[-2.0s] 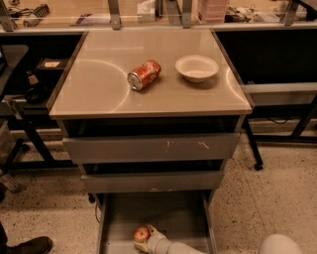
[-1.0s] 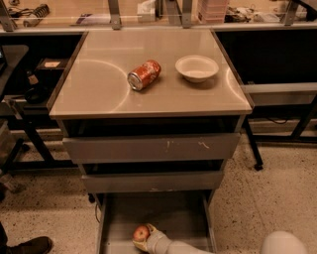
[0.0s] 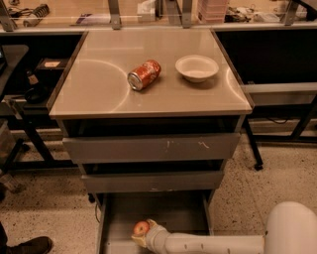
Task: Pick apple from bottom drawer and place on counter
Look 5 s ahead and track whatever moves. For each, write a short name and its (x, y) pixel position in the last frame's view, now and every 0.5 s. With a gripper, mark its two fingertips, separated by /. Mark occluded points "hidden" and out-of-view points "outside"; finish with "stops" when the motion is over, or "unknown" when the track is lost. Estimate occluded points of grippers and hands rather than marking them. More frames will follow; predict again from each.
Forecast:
red apple: (142, 230) (143, 227) (143, 222) (144, 219) (144, 218) (140, 213) (135, 207) (130, 202) (129, 197) (125, 189) (118, 175)
robot gripper with yellow fingers: (132, 237)/(148, 220) (132, 233)/(148, 217) (131, 229)/(149, 212) (133, 226)/(151, 209) (132, 225)/(151, 207) (128, 222)/(147, 202) (122, 216)/(142, 195) (117, 213)/(137, 188) (115, 208)/(136, 183) (110, 200)/(132, 174) (103, 189)/(125, 159)

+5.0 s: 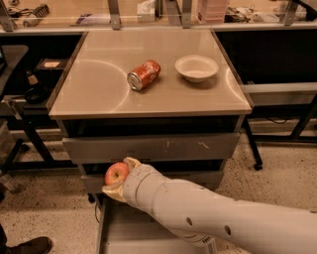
red apple: (118, 175) (116, 170) (112, 154) (107, 139) (101, 124) (97, 110) (94, 99) (91, 88) (85, 80) (89, 75) (93, 76)
robot gripper with yellow fingers: (103, 189)/(125, 159) (101, 183)/(124, 154) (96, 168)/(119, 139) (91, 153)/(115, 123) (85, 137)/(111, 108) (81, 123)/(107, 94) (79, 111)/(104, 83) (77, 98)/(100, 72) (72, 91)/(94, 66) (77, 84)/(94, 64) (81, 83)/(96, 65)

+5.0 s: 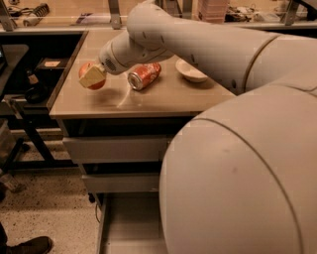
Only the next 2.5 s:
red apple: (93, 76) (96, 84) stops
robot gripper with yellow fingers: (81, 83)/(96, 65) (85, 92)/(99, 74) (85, 93)/(100, 75) (85, 93)/(100, 75) (83, 97)/(99, 74) (81, 101)/(99, 73)

